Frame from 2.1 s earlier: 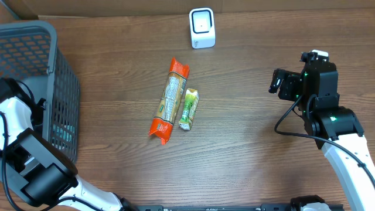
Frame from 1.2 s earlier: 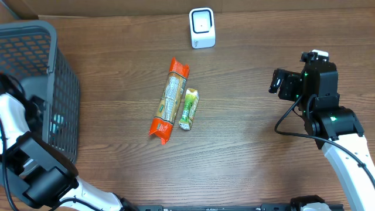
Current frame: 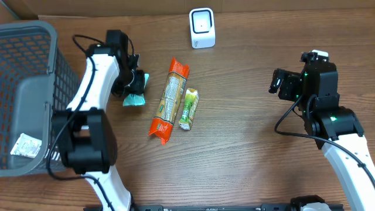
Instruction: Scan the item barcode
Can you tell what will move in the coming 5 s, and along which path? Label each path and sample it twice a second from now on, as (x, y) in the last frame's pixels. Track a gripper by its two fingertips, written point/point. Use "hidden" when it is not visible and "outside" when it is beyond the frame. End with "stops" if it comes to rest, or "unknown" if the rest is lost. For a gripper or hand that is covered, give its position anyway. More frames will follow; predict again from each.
orange-ended spaghetti pack: (170, 101) (179, 103) (188, 104) (197, 106) stops
green snack packet: (189, 109) (196, 111) (203, 114) (210, 116) stops
teal packet: (136, 91) (150, 96) (164, 101) (178, 106) stops
robot's left gripper: (137, 91)/(139, 91) (170, 100)/(171, 100) (162, 100)/(186, 100) (154, 51)/(185, 52) (134, 34)/(171, 43) (40, 52)/(79, 37) outside (23, 152)/(36, 122) (45, 164)/(57, 137) (47, 164)/(57, 141) (51, 149)/(51, 149)

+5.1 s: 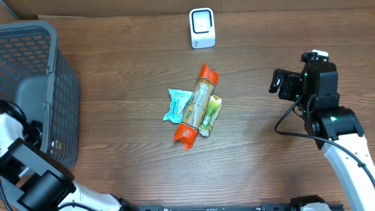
white tube with gold cap: hidden hidden (156, 66) (159, 94) (160, 103) stops
robot's left gripper: (49, 146)/(50, 145) (1, 68)/(1, 67) (124, 50)/(124, 50) (158, 105)/(159, 105) (154, 97)/(171, 97) (134, 48)/(169, 48) (136, 53)/(169, 53) (136, 53)/(169, 53) (136, 53)/(169, 53) (136, 53)/(170, 53) (127, 49)/(162, 48)
robot's right gripper: (275, 72)/(307, 78) (275, 72)/(307, 78) (275, 72)/(307, 78) (275, 72)/(307, 78) (275, 72)/(307, 78) (275, 73)/(307, 78) (275, 73)/(307, 78) (275, 72)/(307, 78) (259, 74)/(288, 77) (224, 91)/(243, 98) (209, 104)/(227, 112)

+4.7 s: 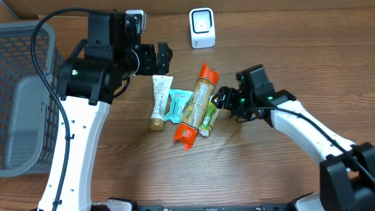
green snack packet: (210, 116) (210, 116) (213, 115) (219, 109) (221, 105) (221, 103) (222, 97) (218, 80) (216, 70) (207, 57) (218, 71)
robot's left gripper: (136, 53)/(170, 53) (99, 52)/(133, 46) (91, 53)/(125, 46) stops
robot's right gripper: (213, 101)/(231, 108) (209, 108)/(226, 117) (217, 108)/(219, 109) (221, 100)/(226, 100) (224, 89)/(248, 92) (215, 92)/(228, 95) (225, 93)/(225, 93) (226, 66)/(226, 66) (229, 59)/(229, 59) (212, 55)/(212, 55) (223, 59)/(224, 59)

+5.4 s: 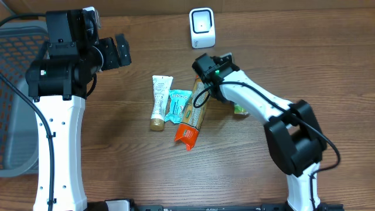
green snack packet: (237, 97) (231, 98) (231, 98) (231, 98) (229, 99) (227, 100) (225, 100) (224, 99) (213, 68) (201, 36) hidden
robot's right gripper: (239, 85)/(240, 85) (217, 89)/(245, 86) (224, 109)/(247, 106) (227, 112)/(246, 109) (234, 110)/(238, 110) (226, 108)/(236, 107) (223, 95)/(235, 94) (226, 95)/(226, 95) (231, 58)/(231, 58) (223, 18)/(223, 18) (194, 19)/(194, 19)

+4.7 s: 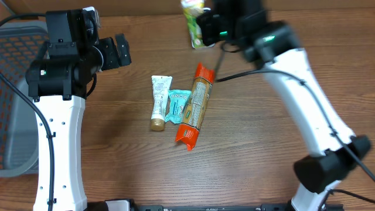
orange-ended spaghetti pack: (196, 106) (196, 106) (196, 106) (196, 106) (196, 106) (196, 106) (196, 106) (196, 106) (198, 106) (206, 103) (215, 100)
green snack packet: (196, 21) (195, 11) (194, 11) (197, 9) (222, 26) (260, 54) (298, 83) (306, 89) stops
robot's right gripper: (199, 19)/(199, 19) (199, 18)/(199, 18) (197, 13)/(197, 12) (204, 13)/(204, 13) (202, 19)/(202, 19) (311, 56)/(311, 56) (311, 72)/(317, 94) (247, 51)/(269, 65) (179, 110)/(202, 115) (182, 124)/(204, 130) (195, 127)/(196, 128)

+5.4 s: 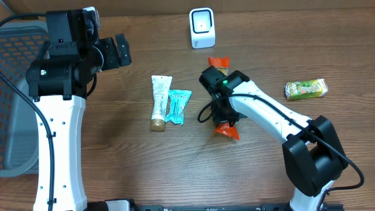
orange-ended spaghetti pack: (223, 98) (217, 101) (212, 104) (211, 105) (218, 103) (222, 102) (217, 104) (218, 101) (221, 86) (225, 72) (227, 60)
robot's right gripper: (228, 118)/(230, 118) (201, 117)/(225, 107) (210, 116)/(233, 116) (212, 119)/(219, 121) (228, 110)/(229, 110) (221, 123)/(227, 120) (200, 122)/(218, 113) (210, 105)/(231, 98) (213, 114)/(223, 110) (212, 98)/(214, 98) (223, 70)/(225, 69)

